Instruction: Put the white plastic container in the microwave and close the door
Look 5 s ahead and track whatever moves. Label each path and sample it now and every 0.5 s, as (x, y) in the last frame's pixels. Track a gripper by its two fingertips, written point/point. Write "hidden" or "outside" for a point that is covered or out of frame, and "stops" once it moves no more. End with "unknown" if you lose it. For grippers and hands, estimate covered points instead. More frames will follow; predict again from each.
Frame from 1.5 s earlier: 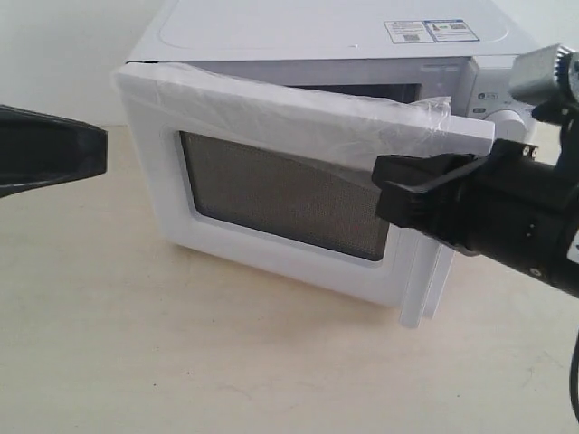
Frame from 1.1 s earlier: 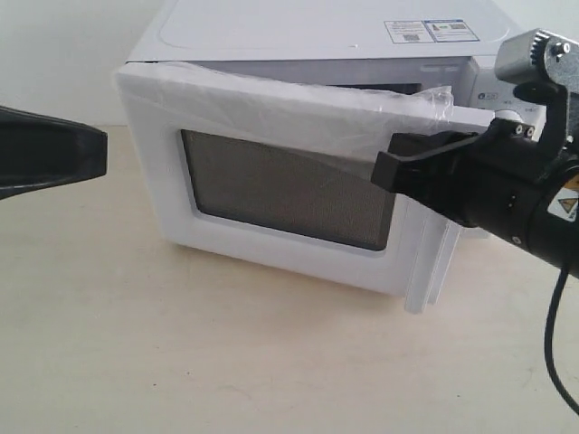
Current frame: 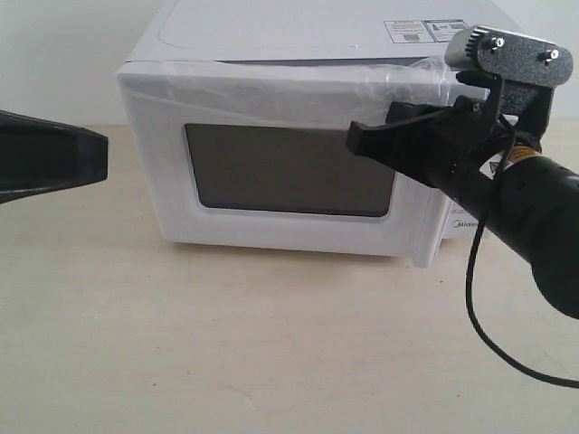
robot's left gripper: (110, 155)/(113, 156) (111, 157)/(113, 158) (111, 157)/(113, 158) (111, 157)/(113, 158) (100, 147)/(103, 149) outside outside outside outside outside outside
robot's right gripper: (393, 111)/(393, 111) (386, 101)/(386, 101) (384, 95)/(384, 95) (397, 79)/(397, 79) (437, 83)/(437, 83) (566, 123)/(566, 123) (521, 171)/(521, 171) stops

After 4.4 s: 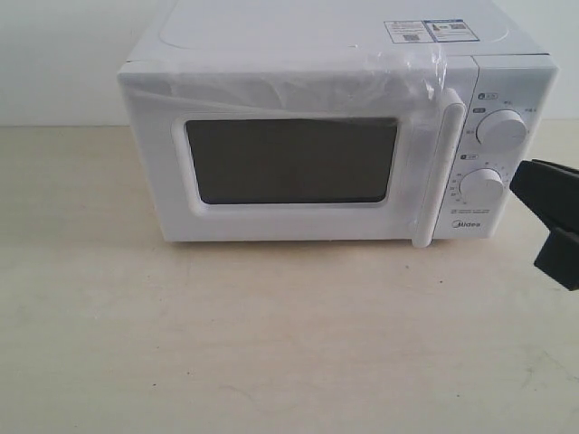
robot's right gripper: (521, 172)/(521, 172) (520, 172)/(520, 172) (520, 172)/(520, 172) (520, 173)/(520, 173) (520, 173)/(520, 173) outside outside outside outside outside outside

